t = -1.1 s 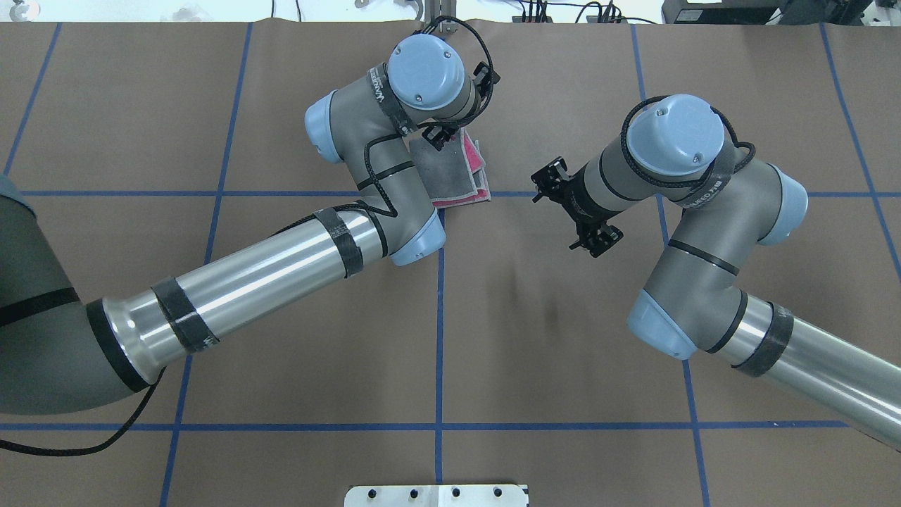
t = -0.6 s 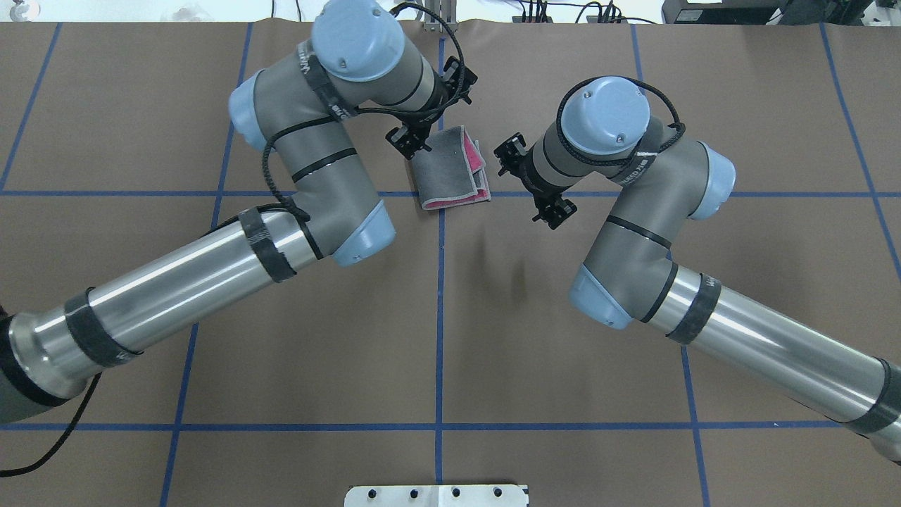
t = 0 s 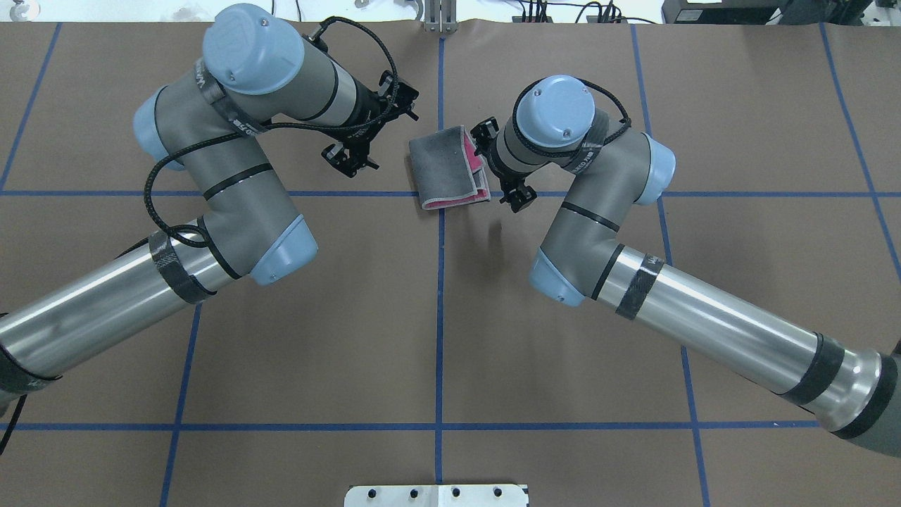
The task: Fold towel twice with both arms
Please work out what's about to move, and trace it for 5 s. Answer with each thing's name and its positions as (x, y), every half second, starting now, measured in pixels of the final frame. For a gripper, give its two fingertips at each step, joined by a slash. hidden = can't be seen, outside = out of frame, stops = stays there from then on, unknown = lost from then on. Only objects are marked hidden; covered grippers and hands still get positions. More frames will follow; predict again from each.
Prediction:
grey and pink towel: (449, 169) (449, 169) (449, 169) (449, 169) (449, 169) (449, 169) (449, 169) (450, 170) (456, 182) (461, 195) (467, 208)
robot's right gripper: (481, 156)/(505, 199) (462, 186)/(488, 225) (466, 179)/(490, 215) (468, 171)/(491, 207) (461, 168)/(484, 202) (462, 171)/(484, 204) (466, 177)/(481, 200) (473, 189)/(473, 189) (483, 193)/(484, 194) (485, 208)/(485, 209) (485, 230)/(486, 230)

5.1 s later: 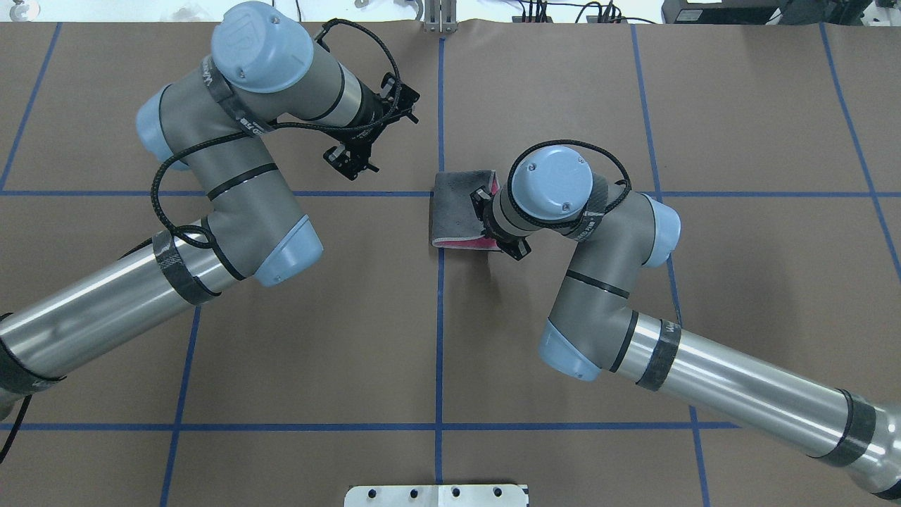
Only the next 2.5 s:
robot's left gripper: (375, 166)/(411, 122) (377, 166)/(413, 121) (376, 166)/(412, 122) (355, 162)/(393, 120) (228, 189)/(280, 169) (19, 196)/(80, 208)
robot's right gripper: (488, 232)/(488, 233) (491, 232)/(507, 253) (484, 221)/(515, 263) (497, 188)/(528, 229) (590, 159)/(632, 191) (733, 172)/(785, 187)

